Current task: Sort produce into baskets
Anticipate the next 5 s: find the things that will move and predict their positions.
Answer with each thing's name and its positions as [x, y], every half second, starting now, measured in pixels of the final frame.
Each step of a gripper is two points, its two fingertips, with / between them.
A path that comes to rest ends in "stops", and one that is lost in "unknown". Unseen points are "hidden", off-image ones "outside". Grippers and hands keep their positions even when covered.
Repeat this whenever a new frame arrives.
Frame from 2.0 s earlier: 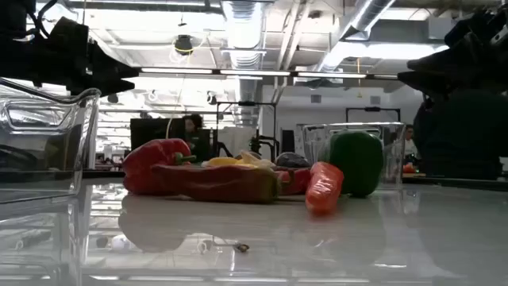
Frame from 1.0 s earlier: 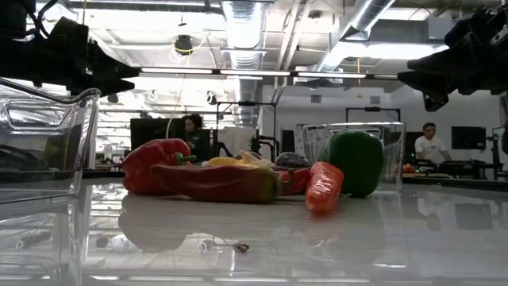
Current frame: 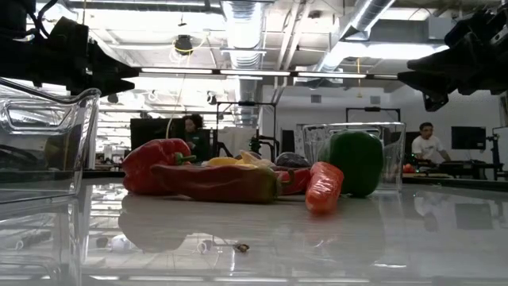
robot's left gripper: [134, 85]/[138, 75] [134, 85]/[138, 75] [134, 86]/[138, 73] [141, 69]/[140, 53] [158, 84]/[161, 73] [186, 93]/[192, 87] [222, 115]/[229, 110] [251, 139]/[262, 137] [250, 161]/[260, 162] [256, 168]/[264, 170] [256, 114]/[261, 107]
robot's right gripper: [407, 70]/[397, 82] [407, 70]/[397, 82] [406, 60]/[396, 75] [400, 55]/[394, 72] [396, 51]/[396, 65] [378, 59]/[379, 71] [350, 81]/[353, 91] stops

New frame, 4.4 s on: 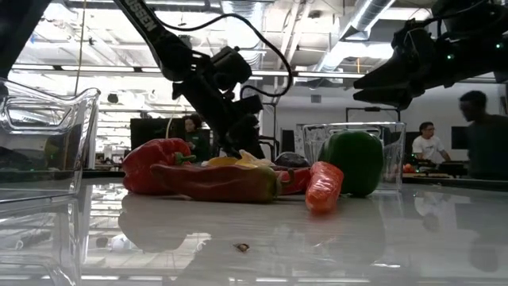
dark purple onion: hidden hidden hidden [50, 59] [31, 100] [12, 141] [3, 158] stops
red bell pepper: [157, 167] [157, 167] [157, 167] [157, 167] [157, 167] [157, 167] [158, 167] [163, 151] [219, 126] [308, 99] [366, 153]
robot's left gripper: [255, 168]/[265, 170] [255, 136]/[262, 134] [183, 48]/[168, 6] [79, 81]/[60, 42] [127, 97]/[116, 67] [176, 138]/[159, 133] [178, 154]/[145, 157] [182, 156]/[159, 160] [258, 101]/[256, 105] [314, 85]/[326, 80] [309, 87]/[319, 83]
robot's right gripper: [353, 84]/[354, 96] [353, 84]/[354, 96] [356, 80]/[356, 93] [355, 79]/[356, 91] [354, 78]/[355, 90] [354, 79]/[356, 92] [354, 79]/[356, 92] [354, 79]/[355, 92] [354, 77]/[356, 90] [369, 59]/[369, 75] [371, 56]/[369, 73]

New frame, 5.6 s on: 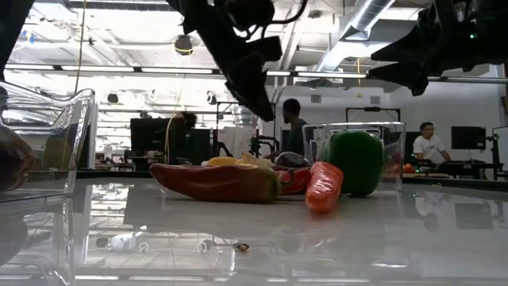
yellow potato: [225, 169] [225, 169] [226, 169] [213, 131] [190, 68] [87, 53] [36, 106] [14, 165] [20, 164] stops
long red-green pepper: [220, 184] [220, 184] [220, 184] [220, 184] [220, 184] [220, 184] [220, 184] [220, 184] [220, 184] [218, 180] [251, 125]
large orange carrot: [324, 188] [324, 188] [324, 188] [324, 188] [324, 188] [324, 188] [324, 188] [324, 188] [324, 188] [356, 190] [356, 190]
robot's left gripper: [267, 121]/[271, 122] [236, 144]/[231, 147] [225, 168]/[219, 175] [219, 168]/[214, 172] [186, 80]/[175, 58] [63, 58]/[39, 36] [57, 62]/[31, 31] [190, 123]/[178, 115] [196, 173]/[176, 179] [195, 190]/[187, 194] [230, 129]/[229, 130]

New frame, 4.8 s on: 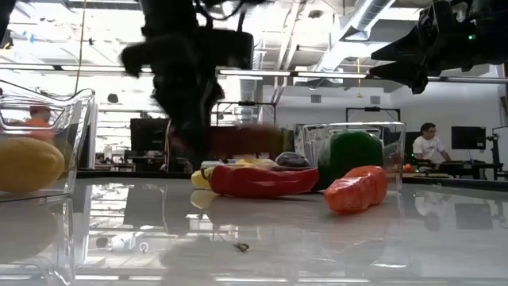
long red-green pepper: [230, 141] [282, 101] [310, 87] hidden hidden hidden hidden hidden hidden hidden hidden
red chili pepper: [261, 181] [261, 181] [261, 181] [261, 181] [261, 181] [261, 181] [261, 181] [264, 180] [286, 131] [304, 128] [314, 126]
robot's left gripper: [210, 153]/[207, 153] [268, 117]/[271, 117] [302, 103]/[306, 102] [315, 106]/[324, 103] [292, 126]/[293, 123] [271, 147]/[262, 146] [265, 169]/[253, 180] [256, 183]/[248, 192] [279, 137]/[279, 140] [308, 107]/[316, 107] [313, 96]/[326, 89]
robot's right gripper: [371, 56]/[371, 71] [371, 54]/[371, 70] [372, 52]/[371, 68] [377, 45]/[376, 62] stops

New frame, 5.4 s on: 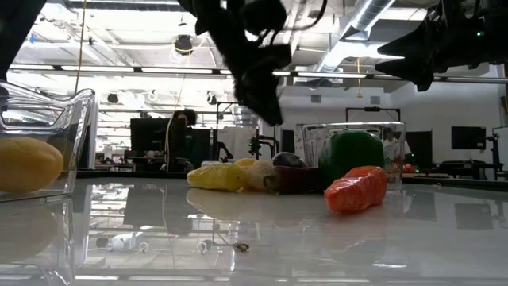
small orange carrot: hidden hidden hidden hidden hidden [241, 127] [191, 61] [54, 16] [24, 91] hidden hidden
robot's left gripper: [272, 127]/[279, 127] [225, 163]/[234, 165] [211, 173]/[221, 177] [208, 175]/[214, 178] [216, 174]/[219, 175] [256, 122]/[258, 120] [195, 55]/[191, 43] [52, 18]/outside [37, 56]/[22, 43] [110, 85]/[98, 74] [206, 126]/[201, 127]
robot's right gripper: [377, 52]/[376, 68] [378, 52]/[376, 68] [378, 51]/[376, 67] [378, 51]/[376, 67] [378, 51]/[376, 67] [378, 51]/[376, 67] [378, 49]/[376, 66] [378, 49]/[376, 66] [378, 41]/[376, 58] [378, 42]/[376, 58] [375, 46]/[373, 63]

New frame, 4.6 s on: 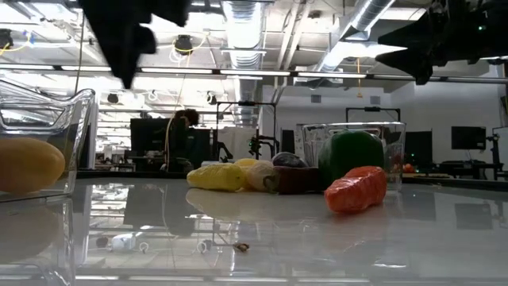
yellow corn cob: [217, 177] [217, 177] [216, 177] [227, 167] [274, 130] [334, 88] [347, 107] [361, 152] [368, 176] stops
white garlic bulb: [259, 176] [259, 176] [259, 176] [256, 176] [251, 176] [251, 176] [251, 176] [251, 176] [251, 176] [249, 176] [245, 177]
yellow lemon: [250, 172] [250, 172] [250, 172] [251, 172] [252, 172] [252, 172] [252, 172] [252, 172] [252, 172] [253, 170] [257, 160]
robot's left gripper: [132, 90]/[123, 80] [215, 135]/[209, 137] [216, 173]/[202, 181] [217, 174]/[212, 177] [272, 125]/[268, 124] [329, 83]/[332, 82] [329, 110]/[336, 107] [293, 100]/[297, 97] [256, 146]/[266, 144] [248, 172]/[262, 170] [252, 171]/[258, 173]
robot's right gripper: [378, 42]/[376, 59] [375, 47]/[373, 64] [375, 53]/[373, 70] stops

